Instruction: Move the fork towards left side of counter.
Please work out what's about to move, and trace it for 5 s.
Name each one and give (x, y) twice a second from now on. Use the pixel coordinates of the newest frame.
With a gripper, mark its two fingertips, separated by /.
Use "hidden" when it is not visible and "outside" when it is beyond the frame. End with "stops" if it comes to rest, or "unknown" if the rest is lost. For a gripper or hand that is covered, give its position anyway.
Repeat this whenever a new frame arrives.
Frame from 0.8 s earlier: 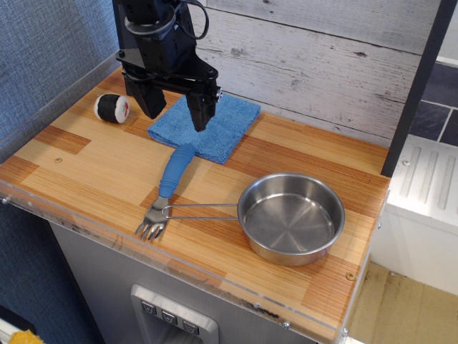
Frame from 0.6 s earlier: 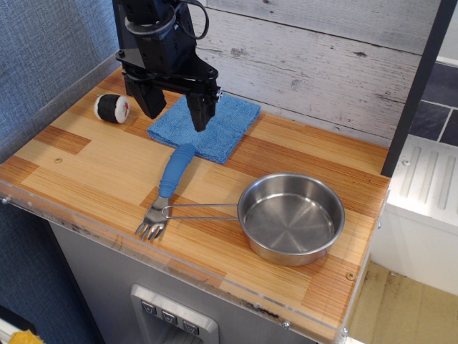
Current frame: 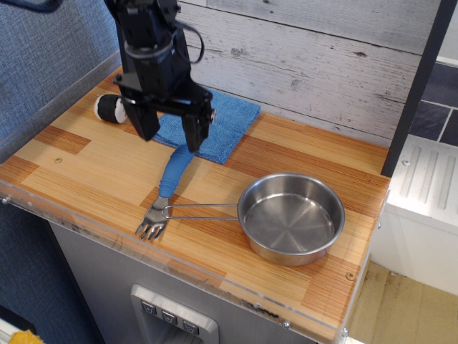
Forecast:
fork with blue handle: (167, 191) (167, 191) (166, 191) (165, 192) (157, 178) (121, 148) (95, 139) (88, 144) (88, 150) (92, 154) (93, 153)
black robot gripper: (147, 139)/(193, 151) (145, 164)/(189, 175) (150, 172)/(186, 182) (155, 180)/(183, 189) (150, 169)/(175, 178) (115, 140)/(141, 148) (90, 132)/(115, 140) (83, 138)/(106, 147) (82, 145)/(104, 154) (84, 147)/(110, 158) (82, 145)/(117, 157)

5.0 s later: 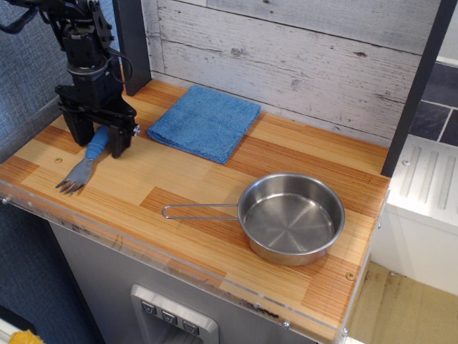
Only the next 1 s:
black robot gripper: (82, 145)/(117, 157) (77, 125)/(116, 138) (73, 105)/(116, 118)

